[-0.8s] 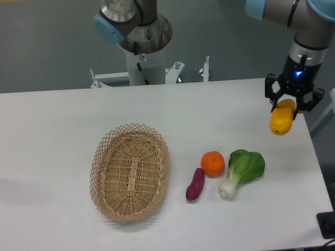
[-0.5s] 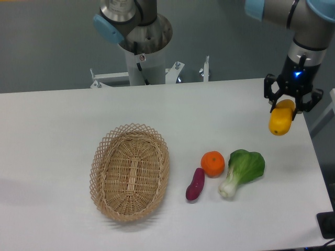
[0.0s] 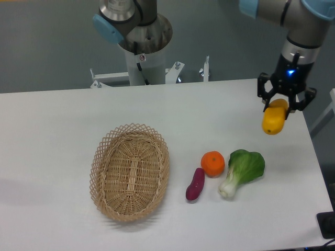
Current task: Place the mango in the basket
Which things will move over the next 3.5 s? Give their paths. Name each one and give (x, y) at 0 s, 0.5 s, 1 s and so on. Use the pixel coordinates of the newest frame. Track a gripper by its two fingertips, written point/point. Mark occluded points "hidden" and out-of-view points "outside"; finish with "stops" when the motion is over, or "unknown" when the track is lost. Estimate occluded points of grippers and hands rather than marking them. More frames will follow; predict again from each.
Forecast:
yellow mango: (275, 117) (219, 133) (162, 150) (137, 159) (132, 165) (127, 170) (125, 170) (125, 170)
gripper: (283, 116)/(270, 112) (237, 124)/(224, 120) (170, 147)/(158, 143) (143, 157)/(132, 153) (137, 162)/(125, 158) (151, 162)/(124, 154) (220, 150)/(189, 143) (269, 122)/(237, 113)

